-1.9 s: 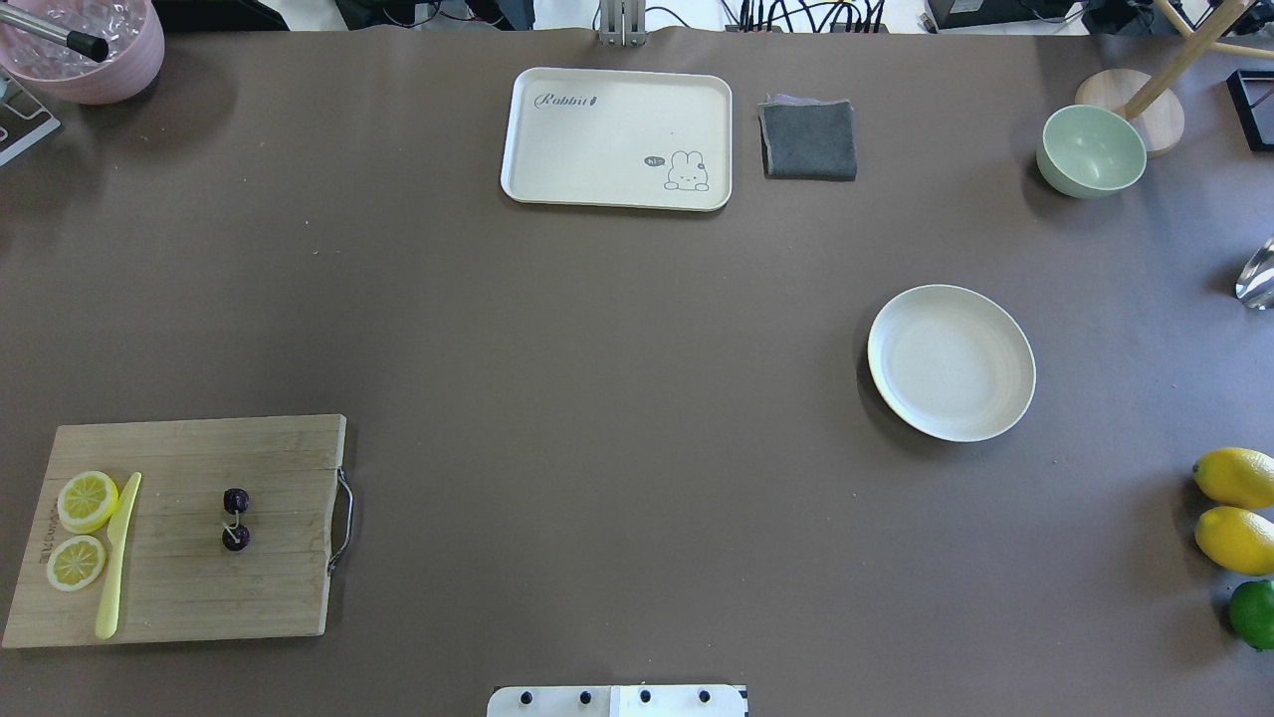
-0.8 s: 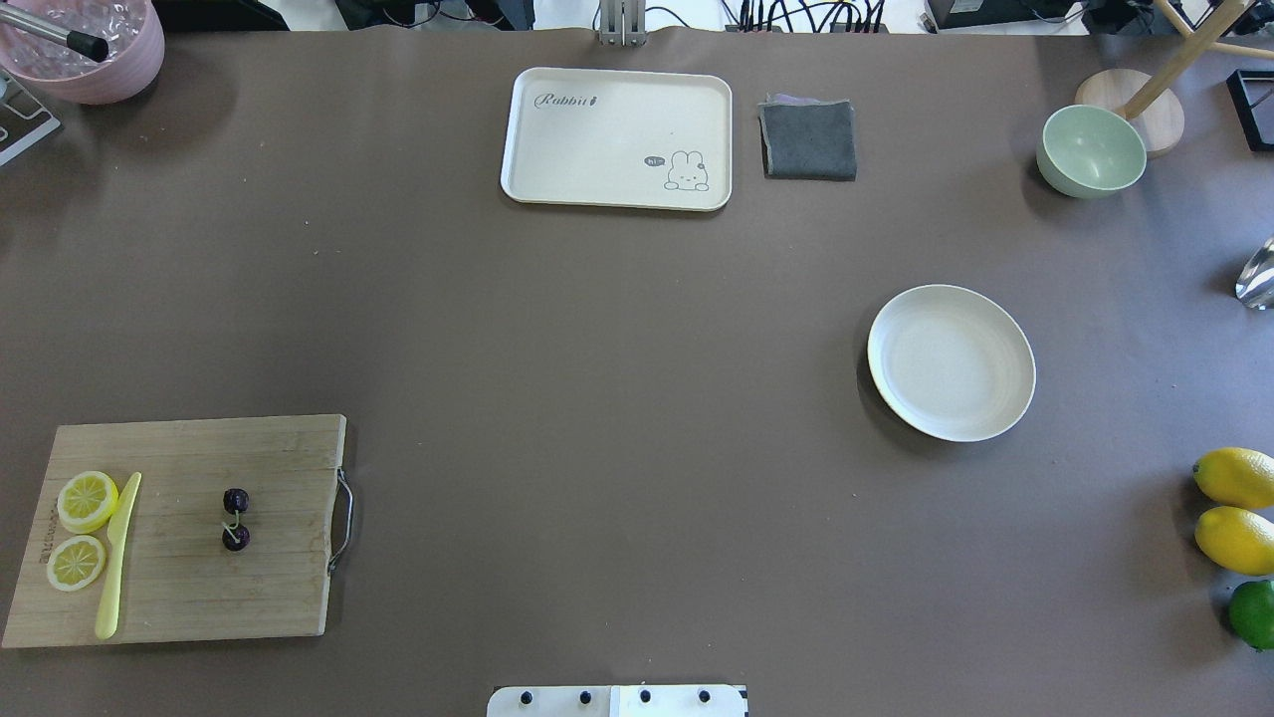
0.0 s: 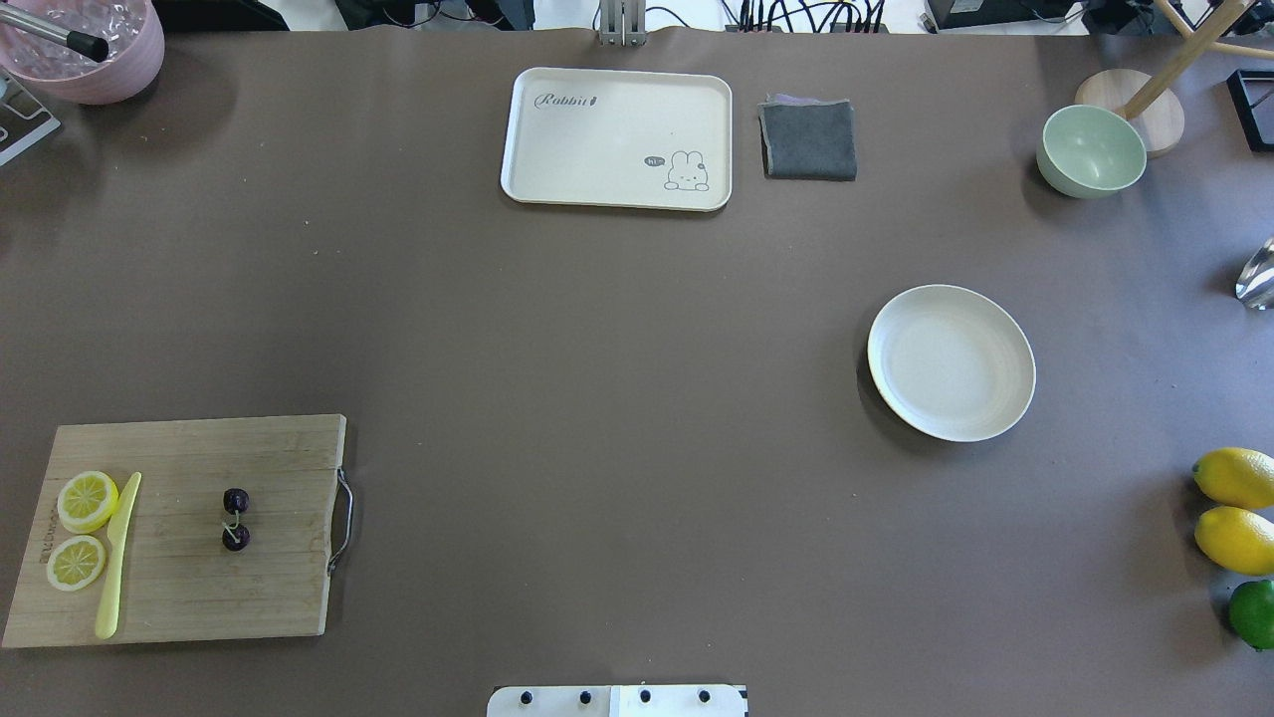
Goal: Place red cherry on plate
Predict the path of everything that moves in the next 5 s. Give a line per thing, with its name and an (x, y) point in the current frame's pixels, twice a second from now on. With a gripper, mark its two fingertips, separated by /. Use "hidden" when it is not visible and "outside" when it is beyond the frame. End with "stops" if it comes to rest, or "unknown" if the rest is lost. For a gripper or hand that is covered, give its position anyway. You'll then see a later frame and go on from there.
round cream plate: (952, 363) (952, 363) (952, 363) (952, 363) (952, 363) (952, 363) (950, 363) (944, 366) (927, 363) (856, 349) (757, 366)
robot's left gripper: outside outside outside outside outside outside outside outside outside outside outside/(27, 295)
robot's right gripper: outside (1268, 301)/outside (1150, 277)/(1214, 263) (1027, 300)/(1092, 288) (998, 335)/(1053, 323) (998, 347)/(1038, 338) (1005, 349)/(1028, 344) (1012, 349)/(1016, 348) (1000, 343)/(1004, 342) (945, 320)/(948, 320) (828, 354)/(831, 354)

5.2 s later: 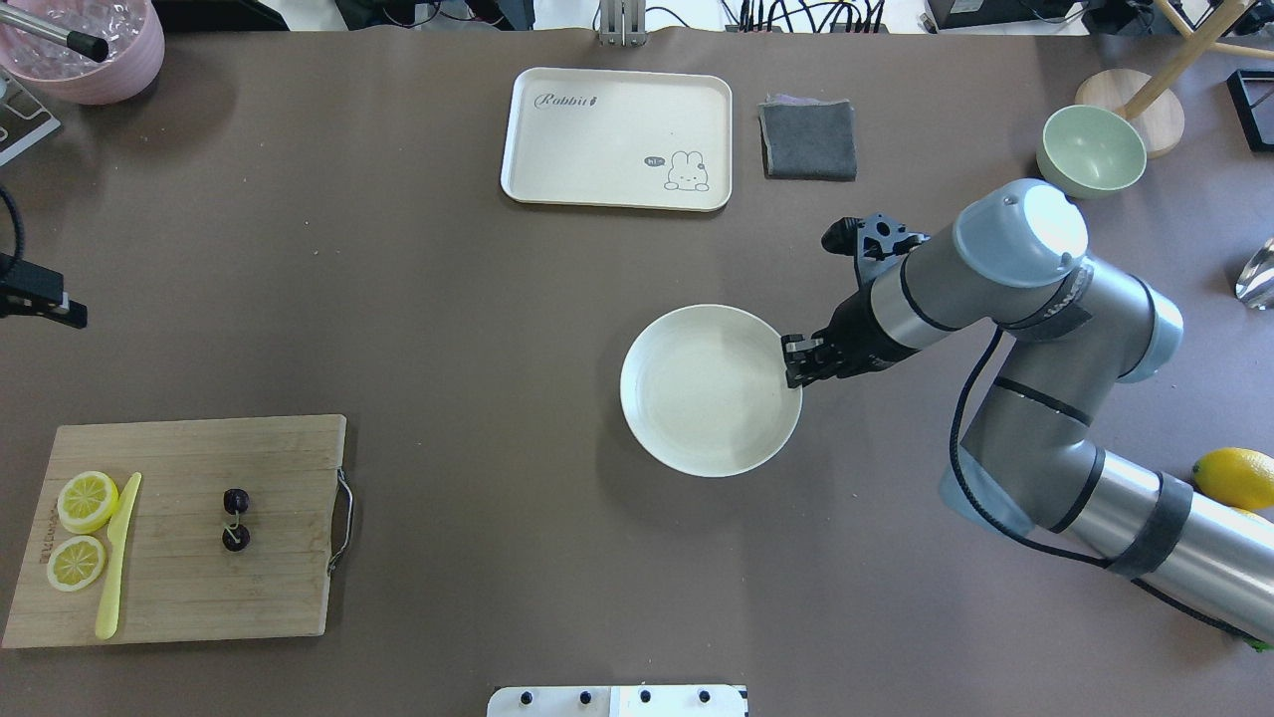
round cream plate: (711, 390) (654, 430) (633, 453) (627, 460) (620, 464) (611, 468) stops
robot's left gripper: outside/(78, 318) (112, 420)/(197, 392) (170, 466)/(250, 444) (194, 487)/(263, 471) (206, 485)/(271, 471) (203, 486)/(266, 474) (208, 486)/(262, 476) (218, 485)/(252, 478) (215, 486)/(252, 479) (213, 489)/(249, 482) (224, 493)/(246, 489)
robot's right gripper: (793, 378)/(796, 378) (734, 419)/(737, 419) (714, 438)/(717, 438) (708, 447)/(712, 446) (703, 451)/(706, 451) (694, 454)/(698, 454) (683, 449)/(702, 449) (667, 418)/(736, 421) (676, 399)/(746, 404) (679, 390)/(749, 396) (691, 369)/(762, 377)

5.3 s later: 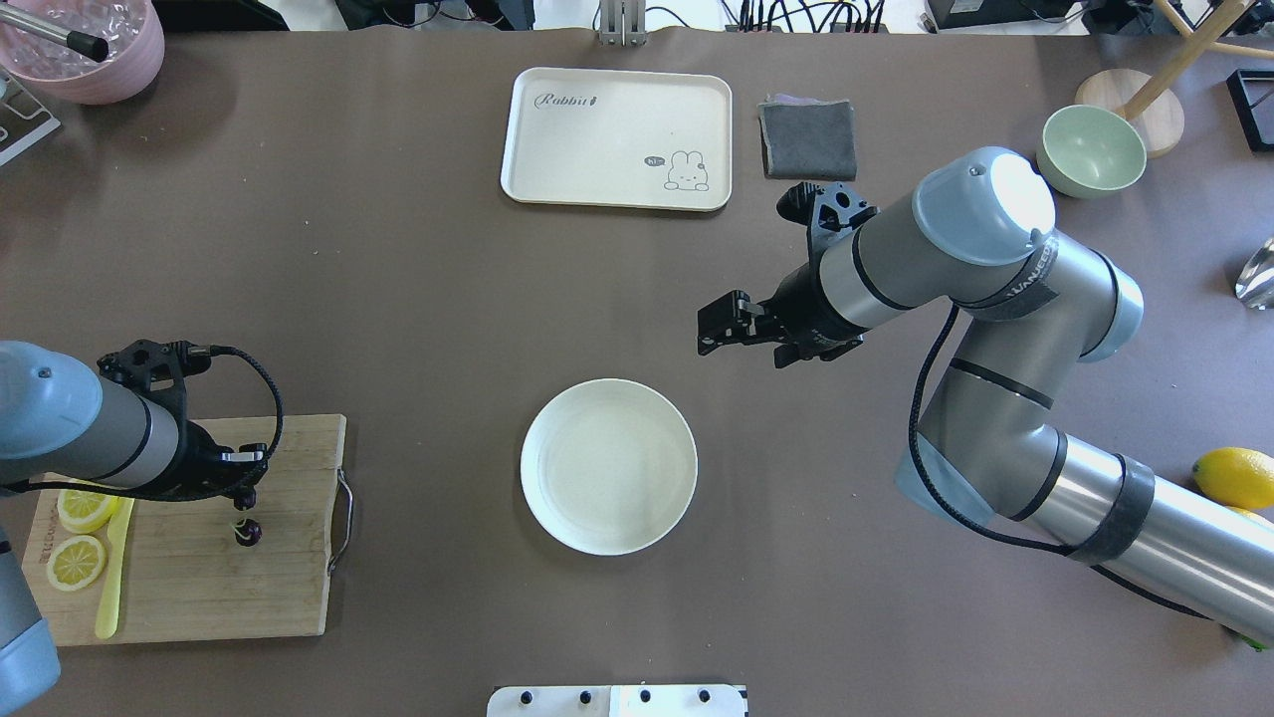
pair of dark red cherries: (245, 514) (334, 481) (448, 446) (545, 464) (587, 484) (609, 492) stops
robot's left gripper: (236, 488)/(247, 486) (310, 458)/(322, 456) (442, 414)/(451, 412) (532, 437)/(540, 435) (584, 461)/(592, 460) (599, 466)/(607, 464) (598, 467)/(614, 463) (551, 443)/(628, 424) (375, 341)/(462, 343) (84, 232)/(173, 256) outside
robot's right gripper: (704, 346)/(774, 357) (759, 318)/(829, 333) (845, 299)/(914, 315) (963, 292)/(1031, 303) (1072, 302)/(1139, 306) (1134, 316)/(1201, 317) (1144, 322)/(1212, 322) (1152, 321)/(1220, 320) (1171, 313)/(1239, 310) (1212, 323)/outside outside

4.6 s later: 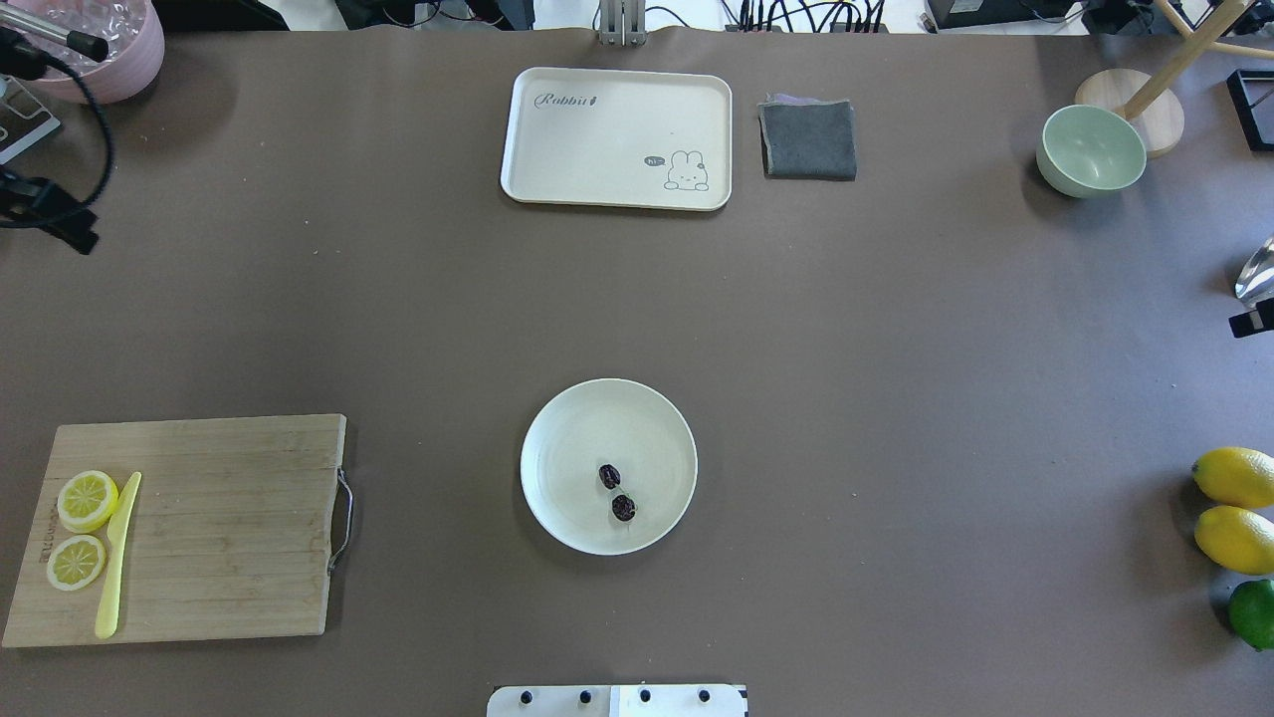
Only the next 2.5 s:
robot's left gripper: (1, 217)/(89, 247) outside outside outside outside outside
robot's right gripper: (1240, 327)/outside outside outside stops

